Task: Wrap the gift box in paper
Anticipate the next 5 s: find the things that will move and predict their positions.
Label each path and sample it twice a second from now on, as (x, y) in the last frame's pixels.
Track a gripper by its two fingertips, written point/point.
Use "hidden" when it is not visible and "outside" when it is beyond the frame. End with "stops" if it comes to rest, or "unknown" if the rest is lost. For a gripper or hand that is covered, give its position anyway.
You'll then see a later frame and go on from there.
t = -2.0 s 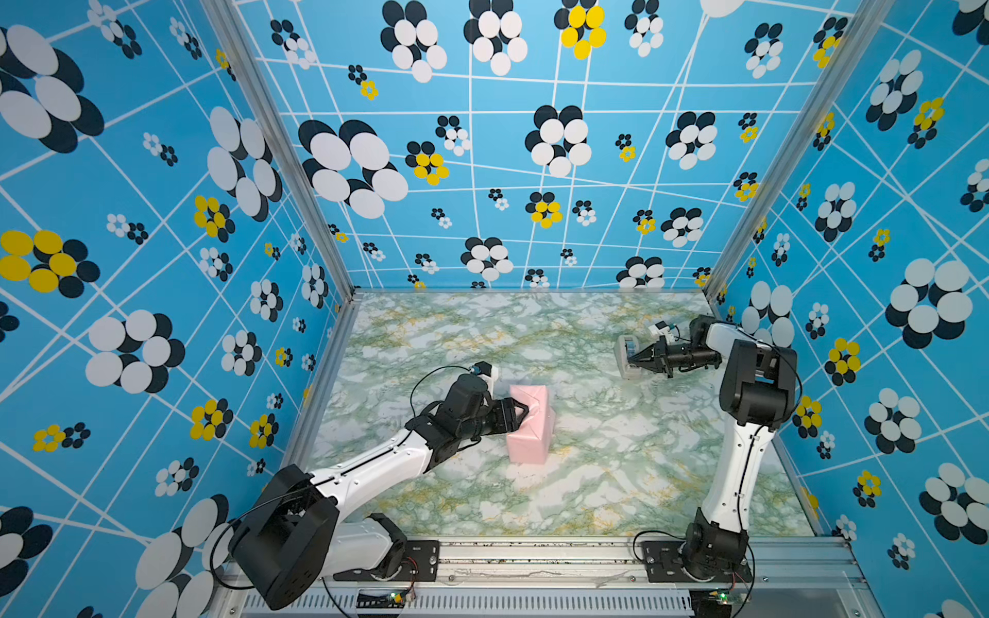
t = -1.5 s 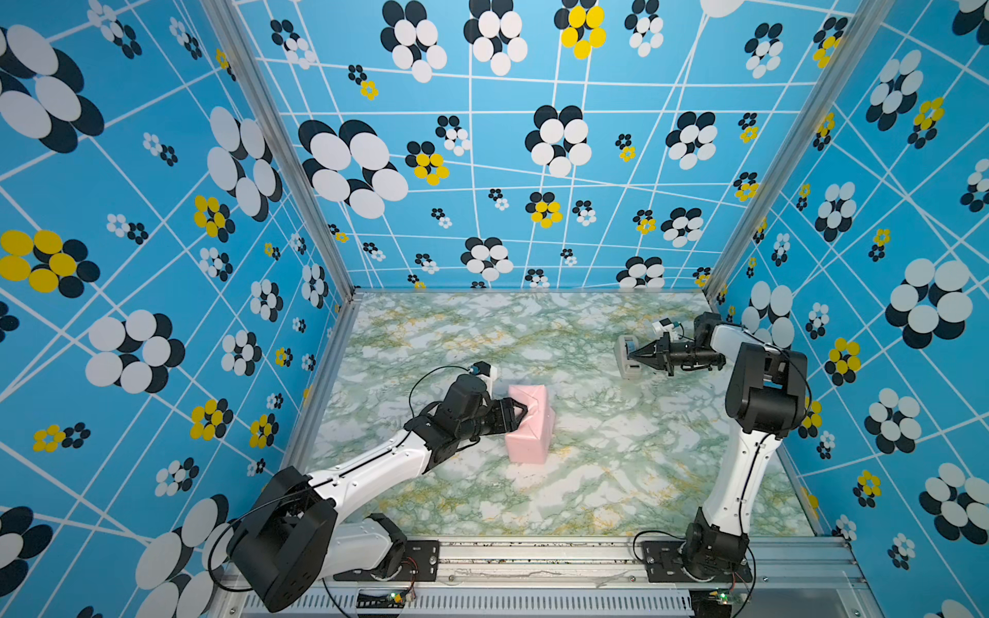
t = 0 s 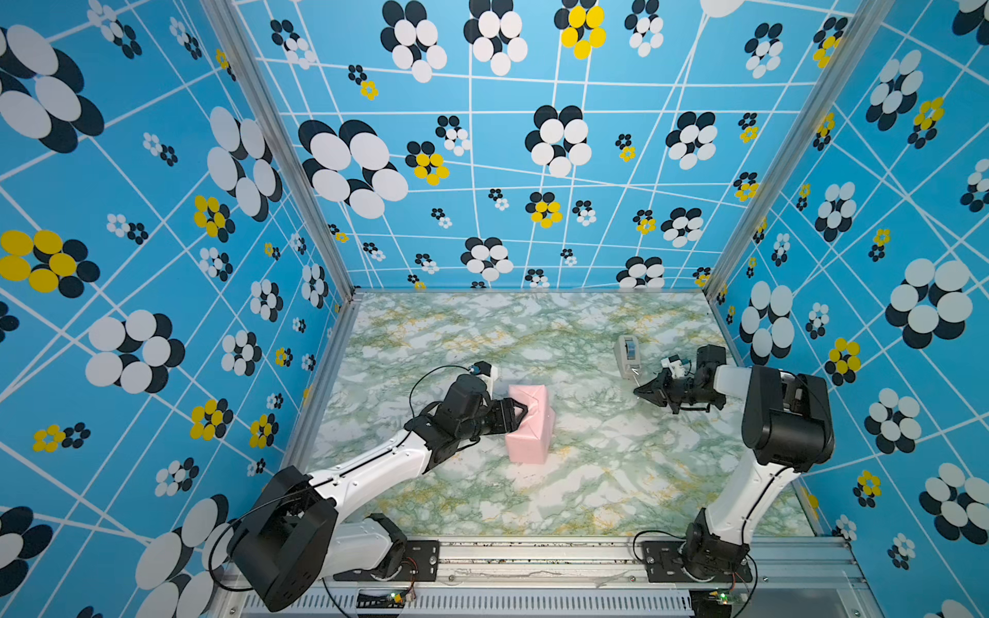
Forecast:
robot's right gripper: (635, 392)/(635, 392) (626, 392)/(627, 392) (637, 393)/(637, 393) (627, 406)/(627, 406) (617, 383)/(617, 383) (573, 411)/(573, 411) (549, 414)/(549, 414) (552, 427)/(553, 427) (557, 424)/(557, 424) stops

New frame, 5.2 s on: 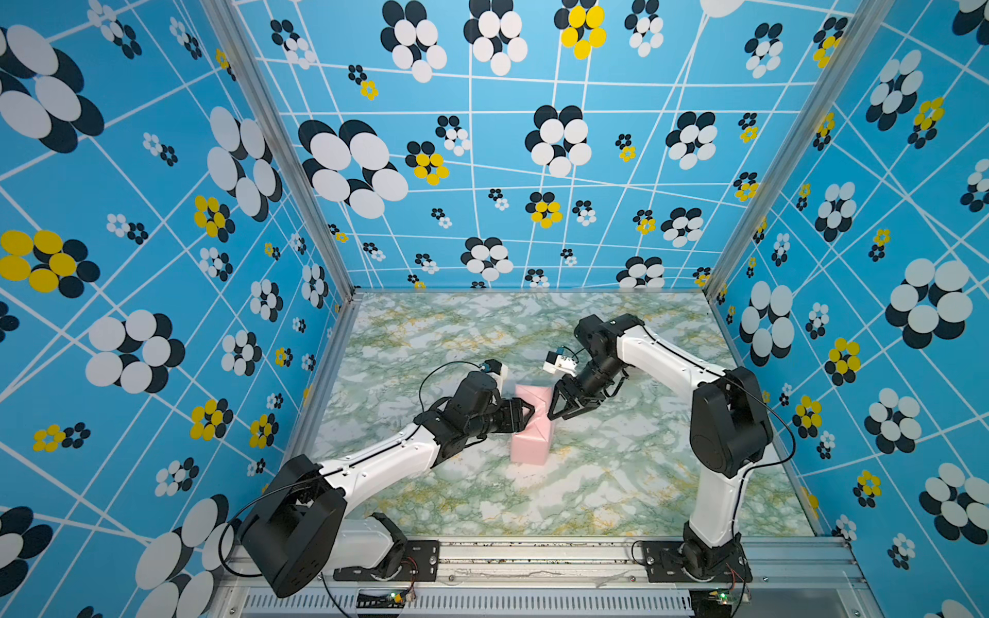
pink wrapped gift box: (532, 425) (532, 425) (532, 425) (532, 425) (532, 425) (532, 425) (529, 425) (529, 425) (530, 424) (532, 422) (562, 429)
robot's left gripper: (513, 411)/(533, 410) (513, 411)/(533, 410) (513, 411)/(533, 410) (513, 411)/(532, 410) (513, 411)/(532, 410) (513, 411)/(532, 410) (512, 410)/(532, 409) (512, 410)/(532, 409) (512, 409)/(532, 409) (524, 405)/(546, 406) (552, 418)/(576, 423)
robot's right gripper: (550, 418)/(563, 418) (562, 398)/(572, 398) (539, 397)/(540, 397) (536, 405)/(537, 405) (554, 405)/(563, 405) (544, 410)/(556, 414) (537, 410)/(548, 416) (557, 414)/(561, 417) (544, 423)/(546, 424) (543, 423)/(547, 426) (593, 419)/(605, 428)

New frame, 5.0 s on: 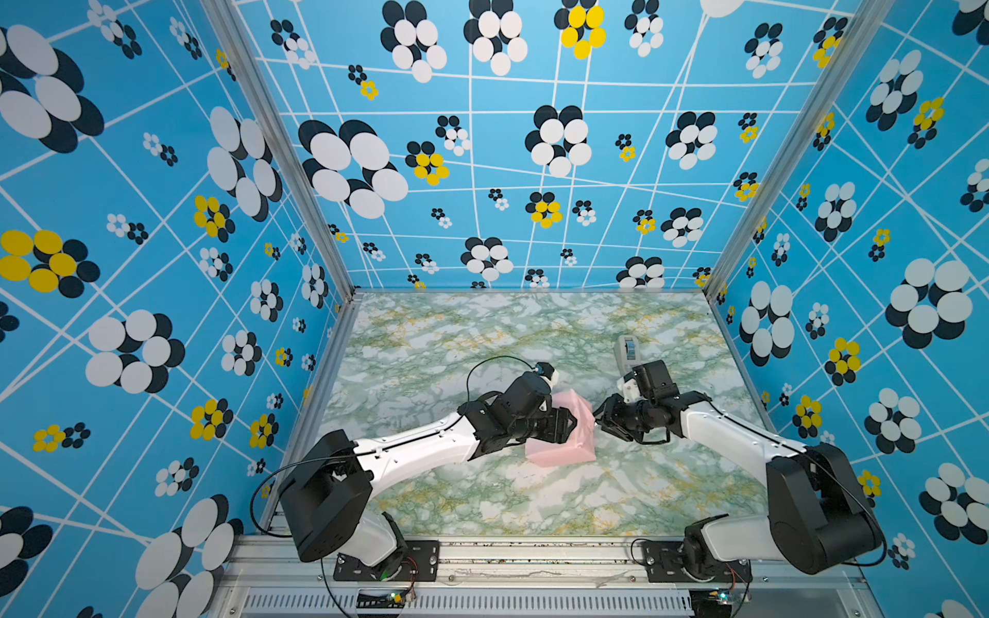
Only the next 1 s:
robot's left gripper: (552, 417)/(576, 422) (523, 389)/(555, 394) (392, 375)/(434, 372)
robot's right gripper: (589, 419)/(601, 428) (619, 423)/(636, 431) (646, 372)/(686, 380)

